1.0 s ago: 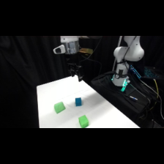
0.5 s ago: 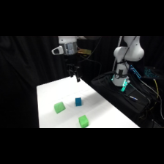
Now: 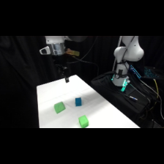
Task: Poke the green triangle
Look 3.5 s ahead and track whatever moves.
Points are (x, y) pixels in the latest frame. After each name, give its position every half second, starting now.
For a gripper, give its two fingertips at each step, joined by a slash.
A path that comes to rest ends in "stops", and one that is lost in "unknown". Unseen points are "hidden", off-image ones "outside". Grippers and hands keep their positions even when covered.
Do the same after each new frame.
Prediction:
black robot gripper: (67, 82)/(61, 77) (58, 85)/(54, 80) (57, 92)/(53, 86) (57, 98)/(54, 92) (58, 104)/(55, 98) (60, 107)/(57, 102) (58, 106)/(56, 100) (57, 99)/(54, 93)

